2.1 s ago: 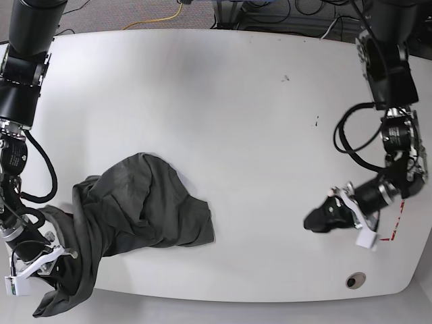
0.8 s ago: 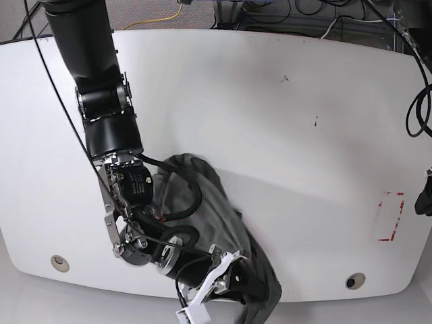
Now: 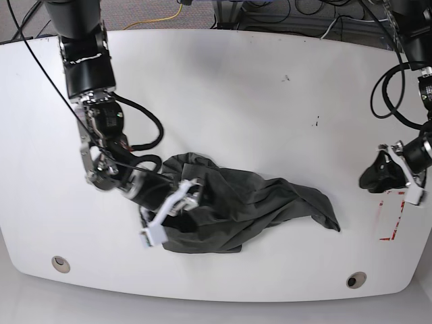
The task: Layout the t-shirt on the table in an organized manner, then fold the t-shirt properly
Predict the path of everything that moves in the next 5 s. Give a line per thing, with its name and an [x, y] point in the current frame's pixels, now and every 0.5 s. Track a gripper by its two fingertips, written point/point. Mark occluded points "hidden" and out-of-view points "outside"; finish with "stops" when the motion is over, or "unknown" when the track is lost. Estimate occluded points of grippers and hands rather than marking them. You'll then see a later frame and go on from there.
dark grey t-shirt: [231, 206] [231, 206] [231, 206] [231, 206] [231, 206] [230, 206] [229, 206] [227, 203] [223, 196] [221, 193] [221, 193]
robot's left gripper: [371, 195]/[363, 191] [317, 200]/[309, 195] [297, 203]/[288, 197] [297, 194]/[288, 189] [297, 193]/[288, 187] [296, 190]/[288, 184] [296, 191]/[288, 185] [289, 195]/[281, 192] [284, 197]/[276, 197] [323, 194]/[306, 199] [314, 197]/[299, 207]
robot's right gripper: [231, 218]/[204, 229] [162, 178]/[139, 175] [161, 163]/[141, 158] [176, 172]/[158, 166] [191, 173]/[178, 168] [174, 182]/[162, 176] [168, 178]/[167, 177] [175, 168]/[174, 168] [176, 162]/[175, 162] stops

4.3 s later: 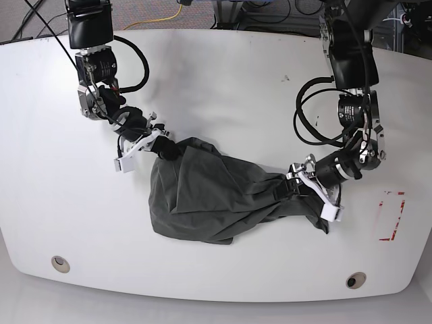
dark grey t-shirt: [221, 193] [221, 193] [221, 193] [221, 193] [220, 191] [207, 186] [176, 181] [153, 179] [157, 175] [161, 173] [163, 173]
robot's left gripper: [295, 203]/[283, 203] [322, 198]/[305, 205] [308, 191]/[293, 203] [290, 191]/[276, 201] [286, 195]/[285, 196] [302, 228]/[301, 228] [322, 265]/[321, 266] [288, 226]/[282, 227] [234, 181]/[220, 183] [255, 177]/[241, 180] [288, 177]/[273, 180]
robot's right gripper: [175, 161]/[174, 161] [175, 161]/[174, 161] [175, 161]/[174, 161] [175, 161]/[174, 161] [170, 162]/[169, 162] [135, 181]/[134, 181] [98, 223]/[97, 223] [101, 220]/[100, 221] [112, 217]/[111, 217] [112, 217]/[111, 218] [124, 208]/[123, 208]

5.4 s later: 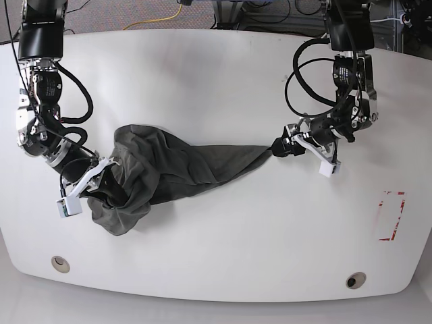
dark grey t-shirt: [163, 173] [163, 173] [163, 173] [163, 172] [163, 172] [171, 176] [183, 206] [188, 242] [198, 273] [211, 244] [221, 187]
robot's left gripper: [293, 154]/[279, 157] [280, 154]/[267, 159] [267, 165]/[254, 171] [244, 168]/[230, 173] [235, 165]/[234, 165] [257, 177]/[256, 177] [298, 227]/[298, 227] [335, 277]/[334, 277] [355, 284]/[354, 284] [364, 277]/[363, 277] [369, 207]/[368, 207]
robot's right gripper: [124, 208]/[123, 208] [124, 208]/[123, 208] [124, 208]/[123, 208] [127, 208]/[126, 208] [127, 208]/[126, 209] [112, 215]/[111, 215] [102, 235]/[101, 235] [83, 278]/[82, 278] [87, 309]/[86, 309] [108, 253]/[106, 253] [137, 167]/[136, 167]

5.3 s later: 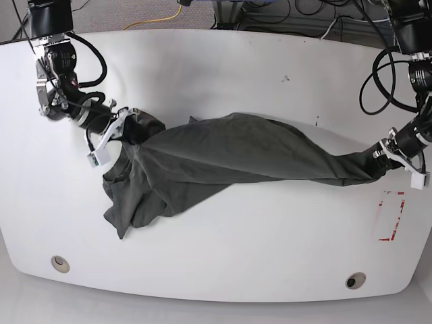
dark grey t-shirt: [223, 164] [239, 158] [243, 157] [246, 157] [246, 157] [246, 157] [246, 157] [244, 157] [244, 170] [254, 228] [265, 274]
robot's left gripper: [374, 180]/[373, 180] [390, 176]/[389, 176] [391, 176]/[390, 176] [387, 175]/[386, 175] [387, 175]/[386, 175] [386, 174]/[385, 174] [376, 173]/[375, 173] [377, 178]/[376, 178] [390, 210]/[390, 210] [418, 267]/[417, 267] outside
robot's right gripper: [146, 141]/[143, 142] [158, 116]/[132, 118] [131, 167]/[110, 160] [136, 179]/[117, 169] [153, 183]/[136, 174] [153, 186]/[141, 178] [148, 182]/[147, 181] [136, 196]/[135, 196] [116, 222]/[115, 223] [108, 282]/[106, 283] outside

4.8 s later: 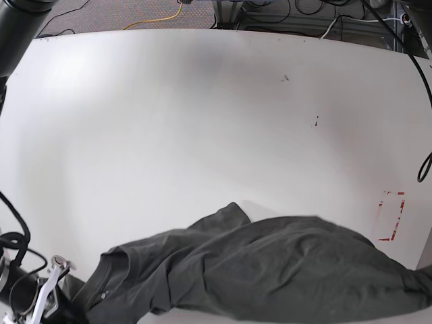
dark grey t-shirt: [260, 271] [274, 277] [265, 286] [251, 290] [247, 232] [222, 165] [220, 155] [222, 149] [225, 150] [240, 197] [246, 246]
robot's left gripper: outside outside outside outside [396, 238]/[395, 238] [363, 177]/[363, 177] [371, 158]/[370, 158] [368, 139]/[367, 138] [380, 144]/[379, 144] [395, 209]/[394, 209] [409, 301]/[408, 301]
robot's right gripper: outside outside outside outside [42, 251]/[41, 252] [79, 186]/[78, 187] [79, 185]/[77, 186] [71, 168]/[70, 169] [83, 152]/[81, 153] [65, 208]/[63, 209] [64, 277]/[62, 278]

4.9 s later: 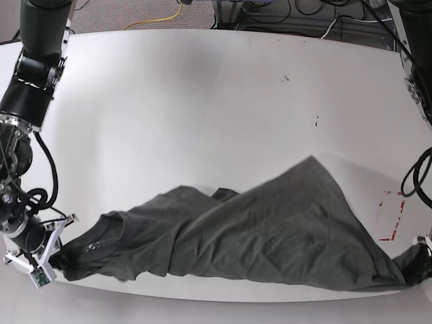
dark grey t-shirt: [250, 240] [223, 289] [224, 228] [226, 167] [233, 153] stops
robot's left gripper: [407, 291]/[407, 291] outside [388, 228]/[388, 228] [372, 150]/[371, 150] [385, 141]/[384, 141] stops
robot's right gripper: [65, 271]/[64, 271] [47, 302]/[45, 303] [74, 202]/[72, 202] [101, 142]/[99, 143] [111, 112]/[94, 119] [89, 127]/[54, 137] [120, 169]/[86, 183] [149, 163]/[119, 177] [165, 160]/[136, 174] [171, 156]/[147, 167] [167, 158]/[143, 167]

